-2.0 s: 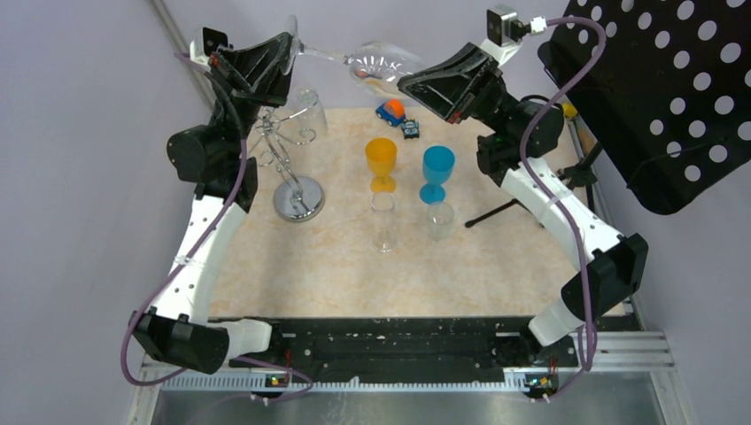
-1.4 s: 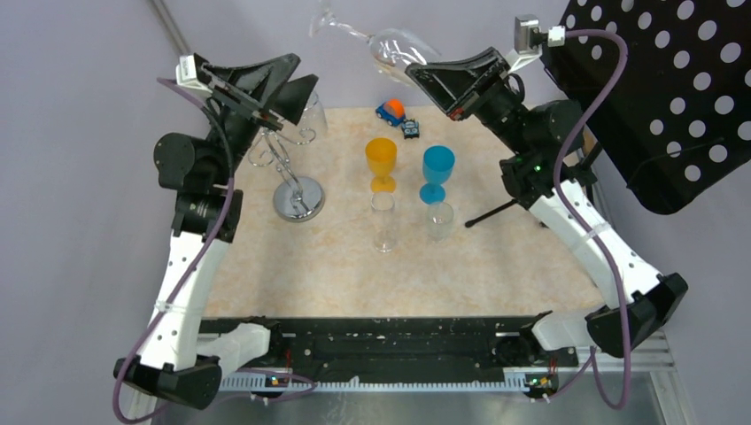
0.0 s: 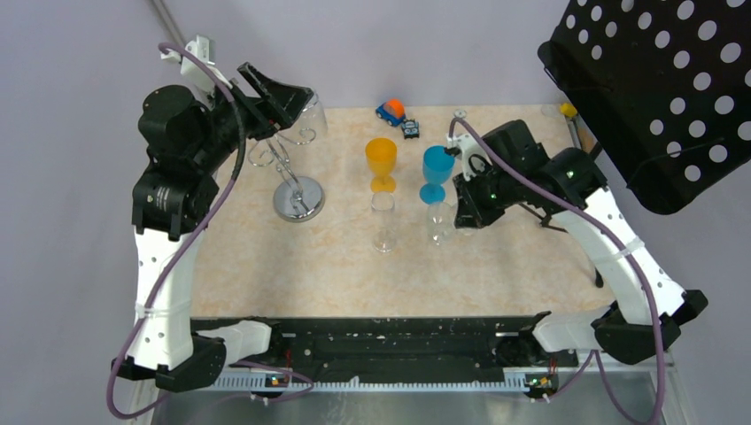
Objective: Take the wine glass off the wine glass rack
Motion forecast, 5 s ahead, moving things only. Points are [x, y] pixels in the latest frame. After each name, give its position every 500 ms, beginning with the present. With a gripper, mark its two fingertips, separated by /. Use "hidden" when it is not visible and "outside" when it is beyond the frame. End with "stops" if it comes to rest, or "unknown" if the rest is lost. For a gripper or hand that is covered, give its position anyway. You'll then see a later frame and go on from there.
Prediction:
long-stemmed clear wine glass: [458, 221] [451, 237] [448, 245] [446, 251] stops
robot's left gripper: [285, 101]/[309, 91] [284, 101]/[308, 90] [283, 102]/[307, 91] [283, 102]/[307, 91] [282, 102]/[306, 90] [290, 92]/[313, 79] [284, 92]/[295, 83] [285, 101]/[295, 91] [293, 101]/[299, 93] [297, 89]/[297, 89] [302, 90]/[302, 90]
robot's right gripper: [459, 222]/[460, 221] [454, 245]/[455, 244] [448, 250]/[449, 249] [442, 252]/[444, 250] [438, 255]/[448, 248] [423, 223]/[440, 212] [421, 202]/[437, 194] [422, 197]/[437, 189] stops

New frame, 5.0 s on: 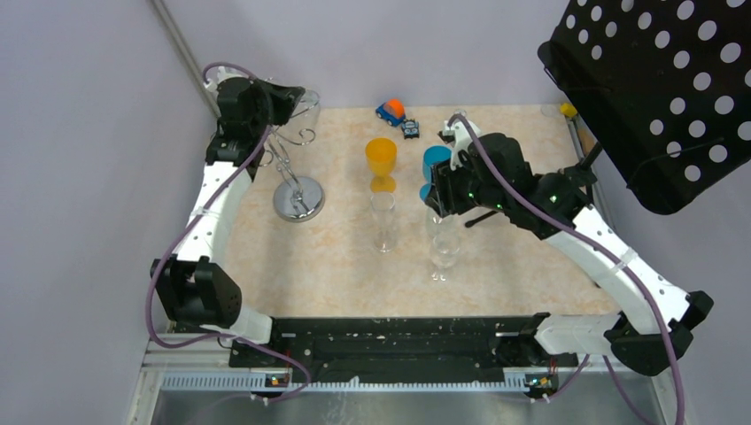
short-stemmed clear glass goblet: [302, 112] [309, 112] [310, 118] [302, 117] [292, 115] [285, 111] [284, 108] [283, 110] [270, 108] [265, 101] hidden
robot's left gripper: [302, 90]/[302, 90] [307, 90]/[307, 90] [304, 97]/[304, 97] [293, 97]/[293, 97] [284, 94]/[284, 94] [283, 90]/[283, 90] [280, 90]/[280, 90] [283, 94]/[283, 94] [273, 96]/[273, 96] [277, 83]/[277, 83] [280, 80]/[280, 80]

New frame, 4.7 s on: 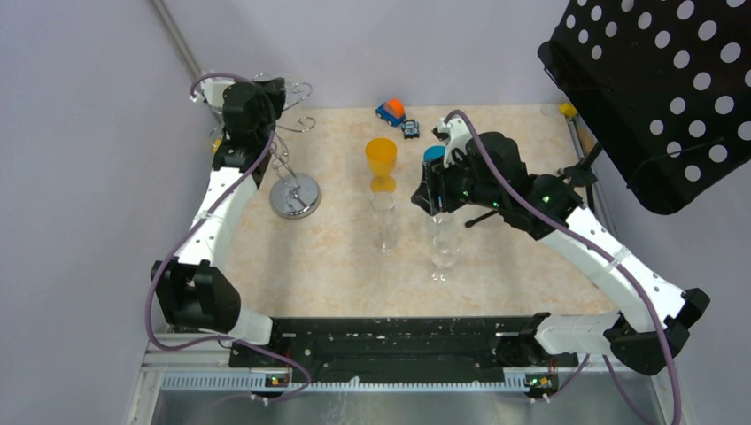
robot's left gripper: [281, 80]/[281, 80] [280, 81]/[280, 81] [278, 81]/[278, 81] [275, 79]/[275, 79] [266, 77]/[266, 77] [252, 74]/[252, 74] [241, 73]/[241, 73] [240, 75]/[240, 75] [235, 75]/[235, 75] [229, 78]/[229, 78] [216, 77]/[216, 77]

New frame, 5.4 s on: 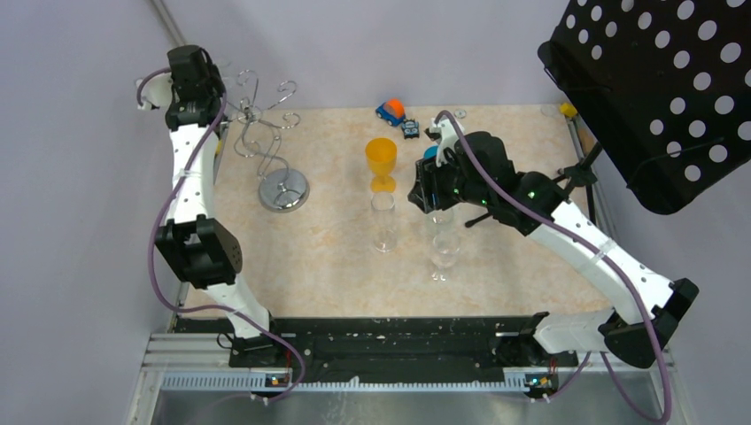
short-stemmed clear glass goblet: [214, 73] [222, 29] [263, 21] [315, 35] [339, 62] [341, 73] [343, 73] [363, 93] [386, 168] [388, 237] hidden
robot's left gripper: [210, 67]/[210, 67] [209, 14]/[209, 14] [238, 2]/[238, 2] [287, 11]/[287, 11] [308, 41]/[308, 41] [303, 52]/[303, 52] [296, 54]/[295, 54] [298, 94]/[278, 71] [274, 113]/[287, 98] [248, 128]/[275, 114] [258, 134]/[287, 121]
robot's right gripper: [410, 196]/[426, 188] [410, 195]/[426, 187] [403, 182]/[434, 170] [396, 154]/[423, 149] [371, 109]/[382, 110] [366, 87]/[366, 84] [360, 83]/[359, 82] [369, 96]/[370, 96] [399, 173]/[399, 172] [380, 252]/[381, 251] [392, 264]/[393, 263]

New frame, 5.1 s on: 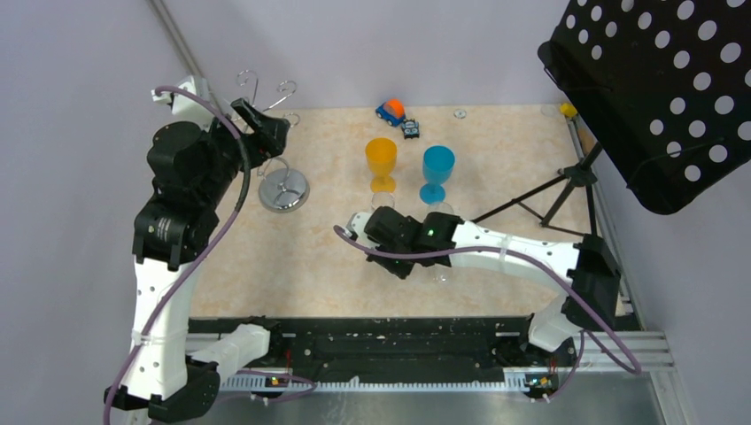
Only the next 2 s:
robot's left gripper: [257, 134]/[286, 122] [255, 133]/[285, 122] [240, 131]/[270, 119] [229, 146]/[263, 134] [230, 188]/[265, 176]
robot's right gripper: [392, 268]/[392, 267] [388, 272]/[389, 271] [383, 278]/[390, 265] [379, 233]/[396, 211] [476, 148]/[508, 142]

